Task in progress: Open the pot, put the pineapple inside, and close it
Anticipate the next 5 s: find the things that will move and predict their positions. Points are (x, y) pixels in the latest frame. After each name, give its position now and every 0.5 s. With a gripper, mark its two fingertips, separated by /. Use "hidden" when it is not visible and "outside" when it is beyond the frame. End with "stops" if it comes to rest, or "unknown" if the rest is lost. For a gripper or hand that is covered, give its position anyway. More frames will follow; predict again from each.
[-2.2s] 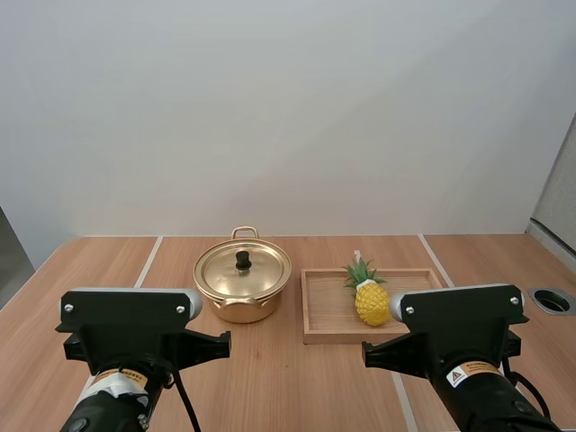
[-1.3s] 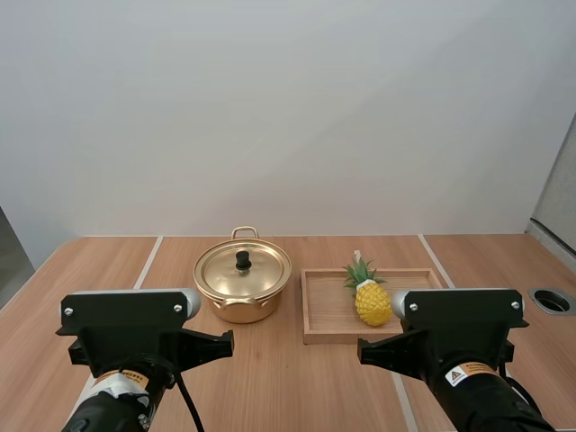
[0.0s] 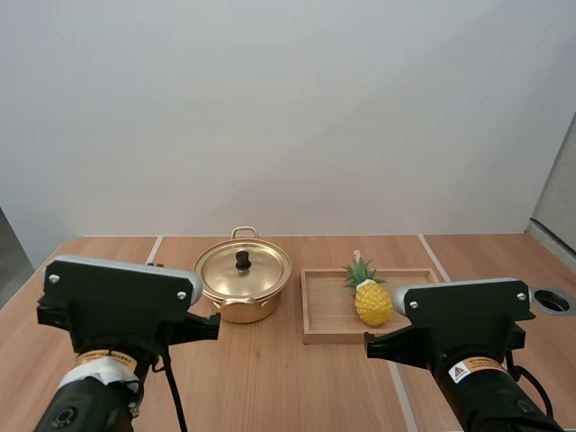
robot's left gripper: (153, 277)/(158, 277) (100, 214)/(162, 221) (97, 225)/(171, 235) (59, 105)/(150, 128) (194, 144)/(235, 169) (211, 192)/(242, 206) (230, 225)/(256, 240) (236, 247)/(259, 265) stops
robot's right gripper: (419, 307)/(419, 307) (399, 299)/(454, 292) (411, 284)/(467, 264) (439, 162)/(517, 145) (411, 186)/(474, 177) (406, 192)/(468, 183) (406, 193)/(468, 183) (406, 193)/(468, 183) (406, 196)/(467, 186) (406, 198)/(467, 187) (405, 202)/(466, 191)

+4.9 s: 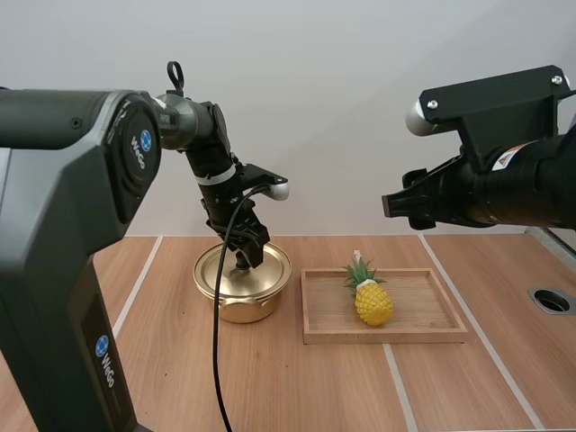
gold pot lid with black knob: (243, 268) (243, 268) (241, 262) (237, 153) (234, 47) hidden hidden hidden hidden hidden hidden
toy pineapple: (370, 295) (370, 295) (370, 295) (370, 295) (370, 295) (370, 295) (369, 295) (368, 296) (368, 265) (380, 159) (393, 54)
robot's left gripper: (238, 248)/(259, 264) (238, 257)/(261, 273) (239, 262)/(247, 268) (238, 162)/(248, 170) outside outside outside outside outside outside outside
robot's right gripper: (405, 201)/(467, 190) (405, 204)/(466, 193) (405, 204)/(466, 193) (403, 208)/(463, 197) (361, 247)/(406, 242) (357, 284)/(396, 277) (356, 298)/(393, 292) (351, 308)/(382, 301) (350, 276)/(382, 270) (374, 60)/(421, 55) (377, 33)/(426, 32)

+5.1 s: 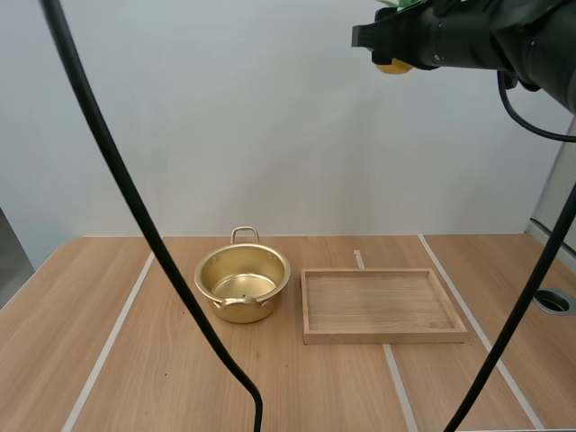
gold pot lid with black knob: hidden hidden hidden hidden hidden hidden hidden hidden hidden (228, 173) (234, 215)
toy pineapple: (395, 32) (288, 154) (254, 248) (254, 273) (252, 279) (250, 283) (250, 283) (250, 283) (250, 283) (250, 283) hidden
robot's left gripper: outside outside outside outside outside outside outside outside (202, 65)/(220, 72) (223, 167)/(236, 173) (244, 239)/(255, 244)
robot's right gripper: (375, 35)/(423, 34) (269, 174)/(298, 166) (234, 267)/(254, 251) (247, 289)/(266, 268) (247, 292)/(268, 271) (233, 240)/(257, 218) (269, 120)/(307, 102) (335, 60)/(386, 40) (363, 74)/(421, 54) (392, 78)/(457, 54) (397, 88)/(463, 62)

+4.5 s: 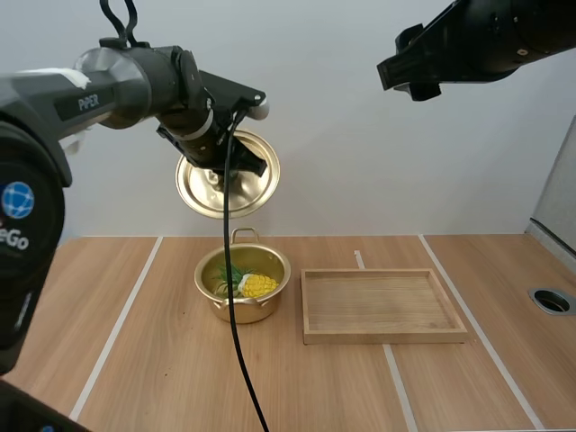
gold pot lid with black knob: (228, 173) (234, 215) (241, 257) (242, 266) stops
robot's left gripper: (223, 167)/(236, 173) (244, 239)/(255, 244) (237, 259)/(248, 265) (232, 258)/(249, 267) (212, 169)/(246, 187) outside outside/(118, 25) (94, 166)/(179, 185) (145, 286)/(203, 291) (141, 307)/(198, 306) (140, 298)/(198, 305)
robot's right gripper: (392, 78)/(457, 54) (397, 88)/(463, 62) (398, 94)/(464, 68) (399, 94)/(465, 68) (401, 79)/(469, 57) (391, 45)/(462, 43) (423, 94)/(495, 92) (406, 234)/(468, 230) (388, 314)/(442, 313) (392, 323)/(447, 317) (390, 322)/(445, 318)

